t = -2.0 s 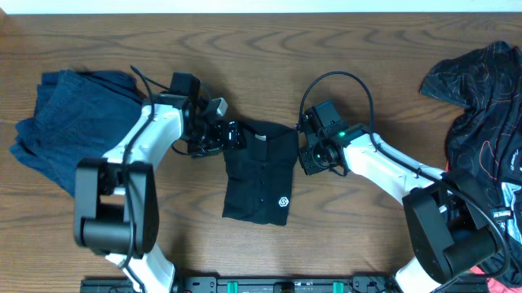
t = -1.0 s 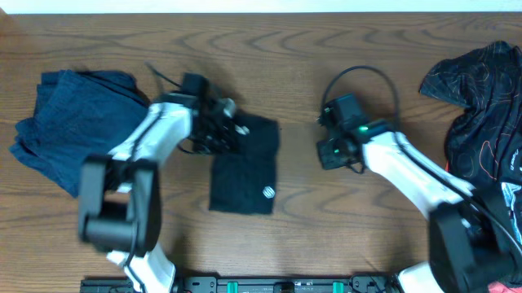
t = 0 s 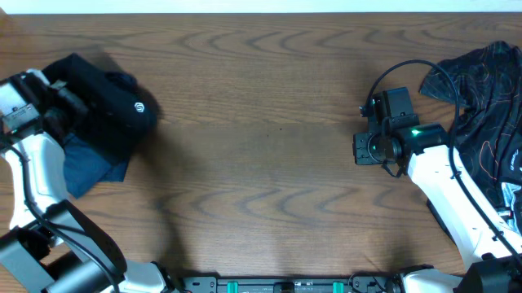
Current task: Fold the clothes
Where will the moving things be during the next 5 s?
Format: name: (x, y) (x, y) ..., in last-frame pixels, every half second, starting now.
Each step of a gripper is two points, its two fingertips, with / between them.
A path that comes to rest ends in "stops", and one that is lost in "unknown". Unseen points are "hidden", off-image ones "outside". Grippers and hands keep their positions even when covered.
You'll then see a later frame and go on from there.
black folded polo shirt with white logo: (99, 107) (90, 116) stops
robot's left gripper: (71, 105)/(73, 103) (29, 128)/(53, 97) (51, 93)/(76, 67) (162, 118)/(199, 109) (139, 148)/(184, 139) (123, 184)/(171, 175) stops
robot's right gripper: (359, 150)/(371, 149) (359, 150)/(371, 150) (347, 147)/(381, 145) (359, 110)/(398, 111) (393, 111)/(439, 115) (400, 169)/(452, 171) (398, 178)/(449, 180) (393, 167)/(446, 160) (379, 174)/(430, 161) (366, 170)/(412, 157) (369, 167)/(416, 153)

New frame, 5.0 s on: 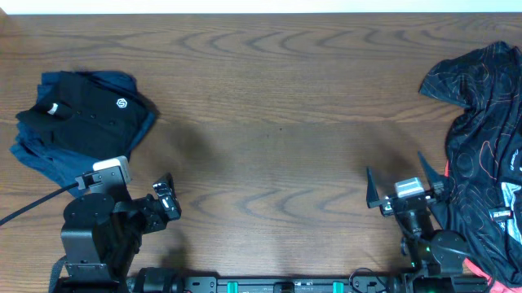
robot's left gripper: (123, 184)/(170, 174) (123, 184)/(170, 174) (123, 184)/(170, 174) (123, 184)/(170, 174) (122, 185)/(170, 176) (133, 175)/(178, 173) (135, 165)/(180, 164) stops

